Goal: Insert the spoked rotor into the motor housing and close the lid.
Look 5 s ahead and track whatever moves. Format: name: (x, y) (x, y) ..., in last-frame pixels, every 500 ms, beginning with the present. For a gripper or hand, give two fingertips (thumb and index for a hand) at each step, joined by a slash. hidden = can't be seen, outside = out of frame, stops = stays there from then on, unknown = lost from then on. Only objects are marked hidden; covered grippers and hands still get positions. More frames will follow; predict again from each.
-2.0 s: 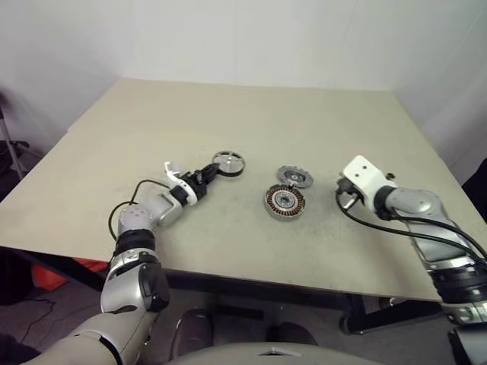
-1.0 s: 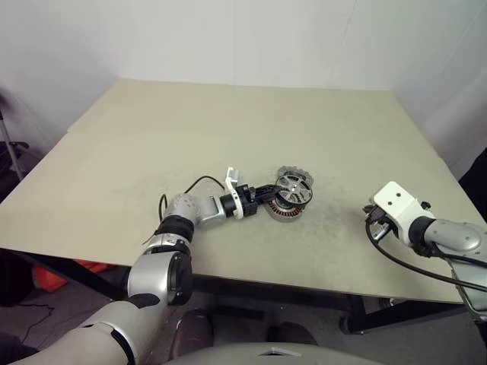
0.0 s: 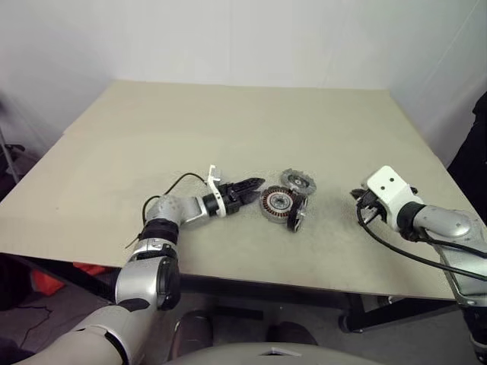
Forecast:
spoked rotor: (298, 213) (309, 242) (308, 268) (309, 273) (309, 275) (309, 275) (309, 275) (311, 267) (292, 188) (242, 167) (235, 174)
gray motor lid: (298, 182) (304, 184) (307, 186) (309, 186) (309, 186) (309, 186) (309, 186) (309, 186) (309, 186) (307, 186) (305, 185)
left gripper: (265, 180)/(261, 194) (251, 173)/(247, 184) (249, 173)/(245, 181) (248, 175)/(244, 180) (246, 174)/(242, 178) (245, 178)/(241, 182) (241, 179)/(238, 183) (239, 180)/(236, 184) (238, 180)/(235, 183) (225, 174)/(222, 179) (214, 167)/(211, 172)
right gripper: (350, 193)/(362, 185) (370, 225)/(381, 218) (364, 233)/(373, 227) (345, 241)/(350, 238) (326, 275)/(328, 265) (314, 280)/(314, 256) (305, 280)/(305, 254) (301, 268)/(302, 261) (301, 251)/(302, 248) (310, 227)/(312, 223) (309, 212)/(312, 208)
human hand: outside outside outside outside outside (479, 144)/(457, 155) (375, 219)/(343, 223) (328, 244)/(314, 242) (297, 174)/(286, 168) (251, 156)/(248, 154) (252, 160)/(249, 163)

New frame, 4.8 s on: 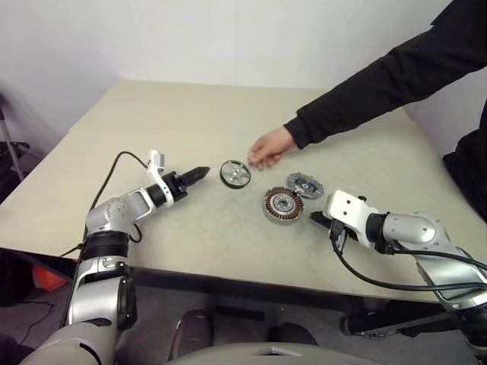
spoked rotor: (235, 174) (235, 173) (236, 172) (237, 172) (242, 173) (258, 173) (279, 186) (287, 199) (287, 202) (284, 203) (283, 203)
left gripper: (210, 168)/(207, 173) (220, 166)/(217, 172) (229, 165)/(225, 172) (231, 168)/(227, 174) (234, 170)/(231, 176) (248, 170)/(245, 177) (270, 181)/(266, 189) (279, 192)/(275, 199) (272, 188)/(268, 200) (256, 184)/(252, 193) (245, 184)/(240, 192)
right gripper: (310, 217)/(312, 214) (307, 205)/(312, 200) (304, 195)/(310, 188) (298, 191)/(305, 184) (302, 194)/(309, 186) (310, 199)/(317, 187) (318, 205)/(327, 192) (325, 209)/(333, 197) (317, 207)/(326, 194) (293, 204)/(301, 192) (279, 206)/(289, 193)

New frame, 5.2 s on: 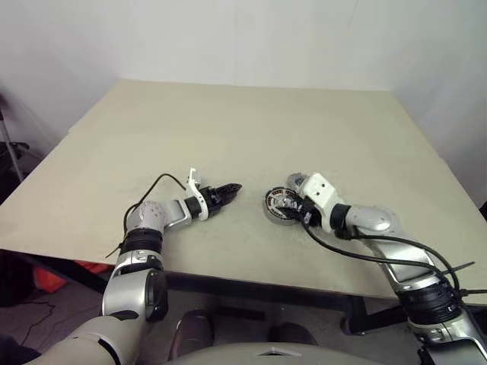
spoked rotor: (283, 203) (280, 202) (277, 198) (274, 194) (272, 190) (263, 190) (255, 192) (247, 194) (252, 194) stops
motor housing with copper coils: (283, 205) (280, 205) (277, 201) (274, 197) (272, 193) (264, 193) (255, 195) (247, 196) (251, 197) (252, 197) (255, 198)
gray motor lid: (304, 185) (301, 184) hidden hidden hidden hidden hidden (286, 205) (290, 205) (289, 205) (293, 207)
left gripper: (242, 186)/(237, 192) (238, 186)/(235, 189) (237, 186)/(234, 190) (236, 189)/(232, 193) (235, 192)/(231, 195) (231, 191)/(228, 195) (228, 191)/(224, 194) (224, 190)/(220, 194) (221, 184)/(218, 188) (223, 180)/(220, 184) (215, 182)/(212, 186)
right gripper: (276, 208)/(288, 194) (308, 227)/(307, 197) (295, 217)/(295, 190) (284, 212)/(285, 186) (274, 207)/(276, 182) (263, 207)/(266, 181) (252, 209)/(254, 180) (240, 212)/(243, 180) (285, 213)/(290, 211) (287, 214)/(291, 220) (284, 227)/(288, 231)

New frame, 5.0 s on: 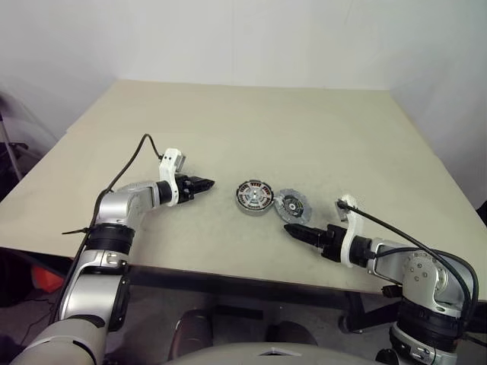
gray motor lid: (293, 207) (293, 202) (284, 204) (272, 208) (264, 209) (262, 204) (256, 193) stops
left gripper: (215, 182)/(212, 186) (215, 181)/(212, 185) (213, 179)/(210, 183) (210, 176)/(206, 180) (212, 175)/(208, 179) (219, 182)/(215, 186) (219, 184)/(216, 187) (218, 189)/(215, 193) stops
right gripper: (284, 227)/(288, 231) (286, 195)/(294, 205) (279, 194)/(290, 195) (266, 196)/(283, 184) (254, 208)/(272, 184) (248, 211)/(265, 189) (247, 197)/(263, 179) (245, 193)/(262, 178) stops

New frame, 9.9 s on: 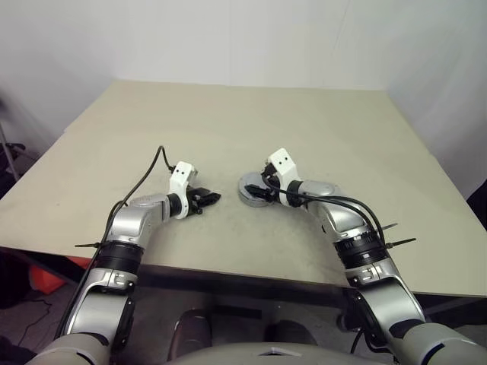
left gripper: (221, 195)/(218, 198) (221, 195)/(218, 198) (221, 195)/(218, 198) (220, 195)/(217, 198) (246, 182)/(242, 186) (249, 179)/(241, 192) (251, 180)/(243, 191) (248, 180)/(241, 190) (244, 180)/(239, 190) (242, 180)/(237, 190) (236, 181)/(231, 191)
right gripper: (244, 186)/(261, 173) (243, 186)/(260, 173) (242, 186)/(259, 173) (242, 187)/(259, 173) (243, 187)/(259, 173) (243, 187)/(259, 173) (243, 193)/(263, 176) (253, 186)/(271, 184) (263, 179)/(279, 192) (252, 184)/(267, 198) (252, 179)/(265, 194)

